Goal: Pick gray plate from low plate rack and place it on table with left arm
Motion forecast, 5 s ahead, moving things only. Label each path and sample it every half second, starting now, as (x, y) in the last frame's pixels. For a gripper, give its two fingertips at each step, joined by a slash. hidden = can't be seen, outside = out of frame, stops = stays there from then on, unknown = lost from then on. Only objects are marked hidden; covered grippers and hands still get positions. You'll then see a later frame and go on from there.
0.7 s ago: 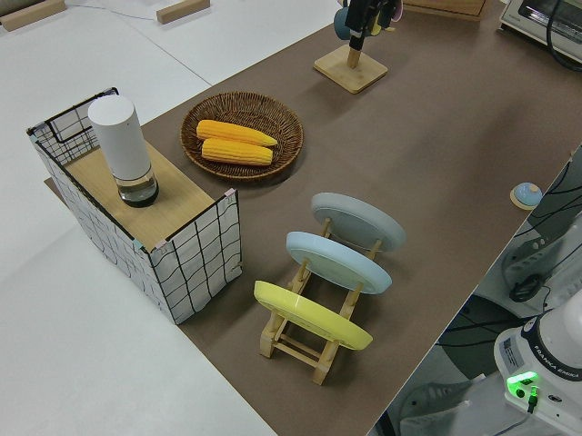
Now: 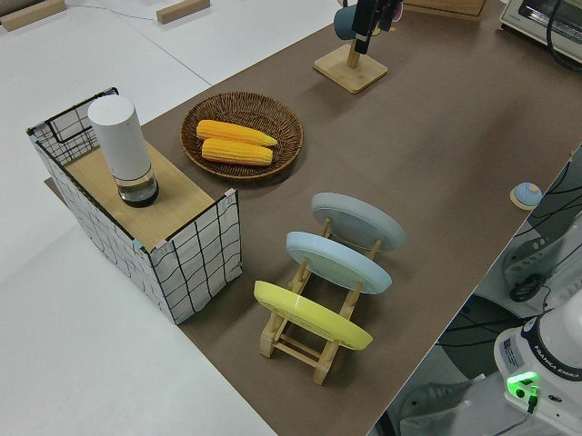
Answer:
gray plate: (358, 223) (358, 223) (358, 223) (358, 223) (358, 222) (359, 219) (376, 190) (396, 154) (407, 148) (416, 150) (410, 164)
black robot gripper: (361, 52)/(384, 29) (353, 90)/(376, 76) (346, 129)/(369, 122) (345, 172)/(362, 165) (345, 210)/(355, 202) (346, 208)/(352, 201) (362, 179)/(366, 173) (382, 144)/(385, 138) (392, 142)/(395, 135) (401, 148)/(403, 141) (380, 125)/(393, 111)

